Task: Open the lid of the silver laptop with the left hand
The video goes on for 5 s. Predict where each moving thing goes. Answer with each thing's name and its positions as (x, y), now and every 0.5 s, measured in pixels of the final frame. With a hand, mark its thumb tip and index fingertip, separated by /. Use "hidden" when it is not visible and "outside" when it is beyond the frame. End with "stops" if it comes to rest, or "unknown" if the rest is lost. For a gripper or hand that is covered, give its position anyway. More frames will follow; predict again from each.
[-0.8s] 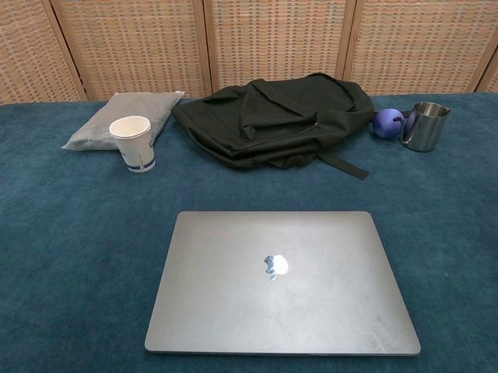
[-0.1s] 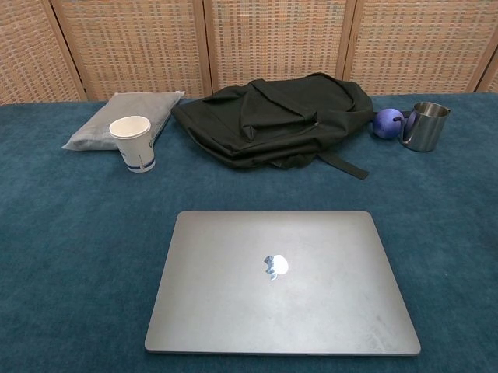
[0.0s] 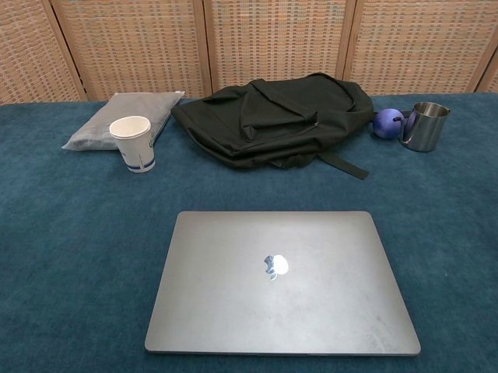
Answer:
silver laptop: (278, 277) (278, 277) (278, 277) (278, 277) (278, 275) (278, 271) (277, 255) (266, 218) (261, 208) stops
left robot hand: outside (130, 363)/(233, 259) (213, 368)/(314, 285) (266, 366)/(361, 299) (287, 363)/(377, 297) (300, 354)/(382, 290) (305, 315)/(375, 260) (282, 245)/(329, 191) (256, 224)/(293, 166) (256, 196)/(292, 142) (255, 171)/(290, 119)
right robot hand: outside outside outside outside outside outside outside outside outside (496, 211)/(438, 180) (451, 232)/(388, 214)

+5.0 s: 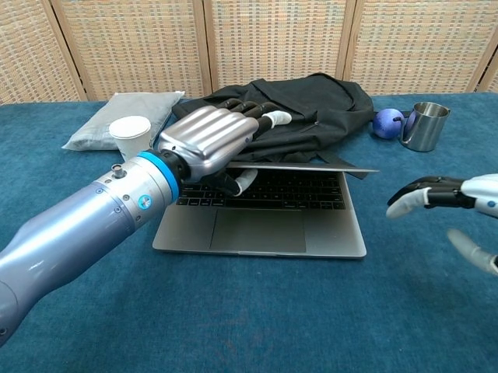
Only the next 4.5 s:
silver laptop: (261, 204) (261, 200) (261, 196) (262, 184) (262, 169) (261, 161) stops
left robot hand: (255, 171)/(290, 119) (252, 158)/(286, 106) (253, 149)/(287, 97) (250, 126)/(282, 75) (247, 100)/(275, 51) (245, 76)/(268, 27) (238, 62)/(258, 13) (238, 44)/(258, 0) outside outside
right robot hand: (451, 232)/(388, 214) (391, 252)/(341, 242) (380, 255)/(332, 249) (372, 260)/(327, 256) (366, 265)/(321, 261) (363, 264)/(318, 260) (364, 262)/(319, 258) (365, 260)/(319, 256) (415, 174)/(356, 162) outside

